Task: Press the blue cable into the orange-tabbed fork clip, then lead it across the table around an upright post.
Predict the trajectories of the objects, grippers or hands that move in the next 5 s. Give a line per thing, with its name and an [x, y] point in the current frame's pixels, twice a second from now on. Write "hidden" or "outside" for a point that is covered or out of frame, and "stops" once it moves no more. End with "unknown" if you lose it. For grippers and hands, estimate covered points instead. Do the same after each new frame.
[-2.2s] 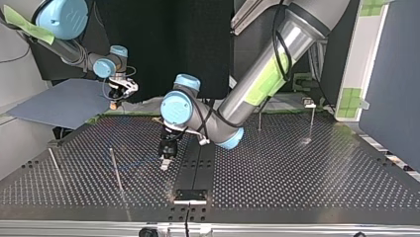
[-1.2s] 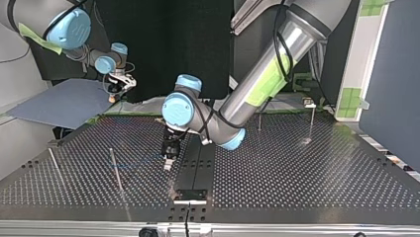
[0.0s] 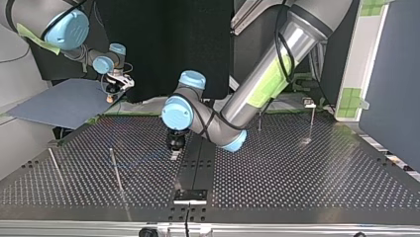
robot's left gripper: [173, 153] [176, 154] [180, 148] [170, 147] [153, 157] [131, 145] [119, 143] [129, 135] [129, 139] [133, 137] [140, 142]

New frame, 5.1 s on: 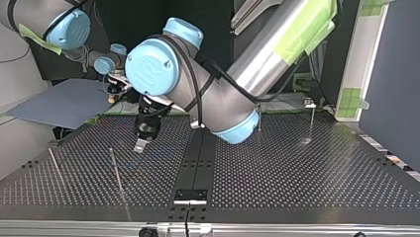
robot's left gripper: [141, 144] [148, 148] [158, 147] [172, 141] [181, 129] [195, 118] [203, 107] [212, 94] [221, 79] [231, 65] [237, 58]

